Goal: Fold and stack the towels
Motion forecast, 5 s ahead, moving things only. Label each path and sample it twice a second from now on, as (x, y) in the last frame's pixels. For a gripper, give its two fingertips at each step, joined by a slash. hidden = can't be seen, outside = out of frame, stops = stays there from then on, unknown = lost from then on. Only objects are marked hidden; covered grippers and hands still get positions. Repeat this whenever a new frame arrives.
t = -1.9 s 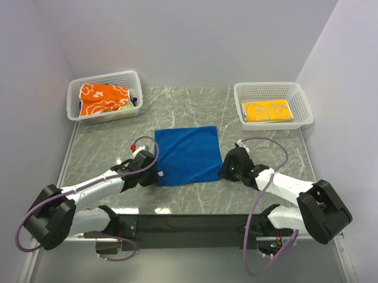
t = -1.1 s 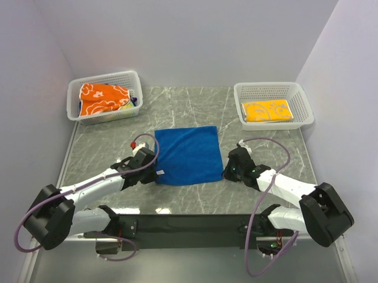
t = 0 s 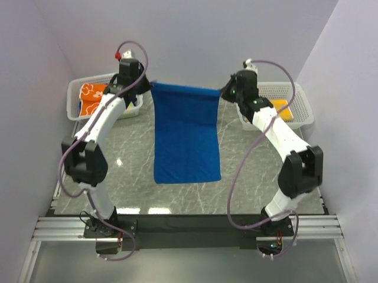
blue towel: (187, 134) (185, 134) (186, 146) (186, 152) (186, 155) (187, 157) (187, 159) (187, 165) (187, 165) (188, 166) (188, 169)
robot's left gripper: (151, 85)/(151, 85) (150, 87)/(150, 87) (151, 123)/(151, 123) (152, 150)/(152, 150) (155, 171)/(155, 171) (154, 176)/(154, 176) (152, 164)/(152, 164) (154, 187)/(154, 187) (155, 177)/(155, 177) (156, 180)/(156, 180) (156, 197)/(156, 197)
robot's right gripper: (221, 91)/(221, 91) (216, 86)/(216, 86) (219, 121)/(219, 121) (222, 147)/(222, 147) (222, 163)/(222, 163) (223, 169)/(223, 169) (223, 161)/(223, 161) (224, 181)/(224, 181) (225, 171)/(225, 171) (228, 176)/(228, 176) (227, 188)/(227, 188)

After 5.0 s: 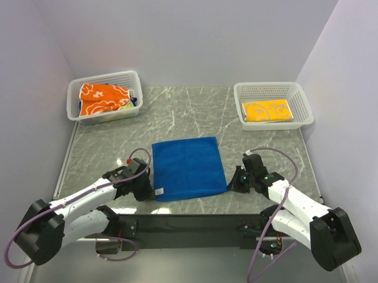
robot's left gripper: (156, 197)/(156, 197) (145, 191)/(161, 184) (162, 154)/(171, 150) (155, 147)/(161, 144) (144, 132)/(162, 126) (137, 135)/(156, 135) (139, 135)/(158, 137) (144, 135)/(161, 138) (148, 138)/(161, 142) (150, 141)/(159, 144) (152, 142)/(157, 143)
robot's right gripper: (227, 188)/(227, 188) (220, 177)/(228, 179) (206, 142)/(211, 143) (210, 137)/(213, 138) (211, 126)/(219, 126) (212, 138)/(218, 136) (211, 137)/(215, 135) (210, 138)/(213, 136) stops

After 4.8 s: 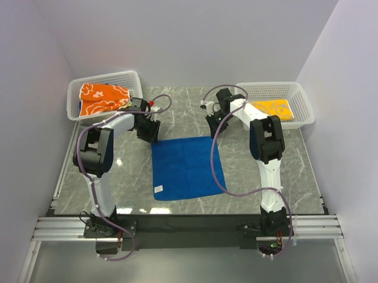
blue towel: (188, 169) (188, 169) (187, 156) (187, 149) (187, 148) (187, 151) (188, 157) (188, 159) stops
robot's left gripper: (151, 142)/(158, 143) (154, 143)/(154, 143) (154, 137)/(154, 137) (154, 123)/(154, 123) (153, 125)/(153, 125) (153, 130)/(153, 130) (152, 143)/(152, 143) (153, 150)/(153, 150) (153, 154)/(153, 154) (154, 161)/(154, 161) (144, 160)/(157, 160)
robot's right gripper: (212, 138)/(212, 138) (212, 138)/(212, 138) (216, 133)/(216, 133) (218, 117)/(218, 117) (219, 124)/(219, 124) (220, 130)/(220, 130) (221, 140)/(221, 140) (223, 149)/(223, 149) (223, 154)/(223, 154) (223, 159)/(223, 159) (217, 163)/(226, 160)

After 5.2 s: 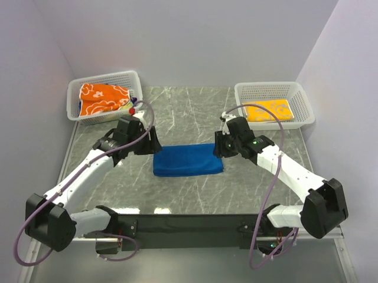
robot's left gripper: (151, 149)/(162, 149) (163, 171)/(164, 171) (156, 168)/(158, 168) (153, 166)/(154, 166) (143, 156)/(154, 152) (189, 152)/(205, 155) (210, 167)/(220, 173) (215, 171)/(215, 171) (211, 171)/(211, 171) (211, 170)/(211, 170) (208, 170)/(214, 174)
robot's right gripper: (213, 153)/(220, 152) (214, 168)/(220, 169) (217, 162)/(222, 164) (211, 142)/(215, 145) (219, 137)/(227, 141) (244, 145)/(260, 154) (250, 153)/(266, 163) (245, 154)/(260, 164) (225, 155)/(234, 165) (212, 152)/(218, 163) (218, 150)/(227, 161)

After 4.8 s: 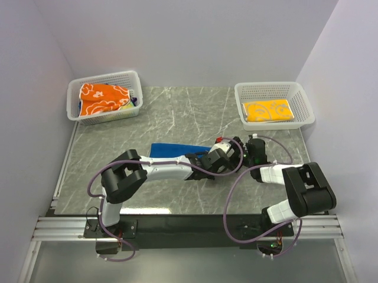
blue towel: (184, 160) (185, 160) (186, 161) (187, 161) (187, 161) (187, 161) (194, 153) (207, 135) (225, 114) (239, 108) (252, 103)
robot's left gripper: (210, 170)/(212, 171) (207, 170)/(216, 176) (210, 171)/(212, 173) (210, 171)/(210, 171) (210, 169)/(210, 169) (211, 168)/(213, 169) (200, 164)/(216, 171) (135, 137)/(156, 136) (121, 148)/(142, 146) stops
robot's right gripper: (215, 151)/(222, 162) (222, 150)/(232, 160) (223, 150)/(232, 160) (216, 150)/(224, 160) (204, 152)/(210, 162) (205, 162)/(206, 163) (212, 157)/(212, 157) (221, 122)/(221, 122) (242, 99)/(242, 99) (261, 96)/(261, 96) (273, 96)/(273, 96)

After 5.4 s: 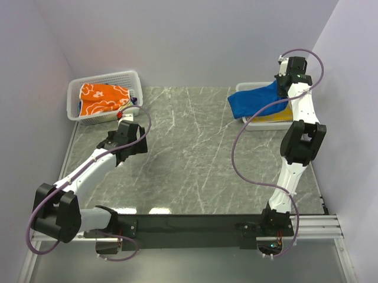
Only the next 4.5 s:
blue towel: (259, 102) (263, 103) (268, 107) (272, 110) stops
robot's left gripper: (122, 149)/(142, 147) (122, 149)/(142, 147) (122, 150)/(142, 147) (123, 150)/(143, 148) (123, 150)/(143, 148) (120, 145)/(141, 142) (120, 144)/(141, 141) (119, 142)/(140, 139) (98, 107)/(116, 96) (91, 109)/(104, 98)
robot's right gripper: (281, 95)/(281, 95) (284, 94)/(284, 94) (284, 97)/(284, 97) (283, 107)/(289, 106) (293, 101)/(306, 101) (264, 91)/(264, 91) (248, 110)/(248, 110) (250, 102)/(258, 106) (241, 110)/(256, 114) (226, 138)/(240, 139)

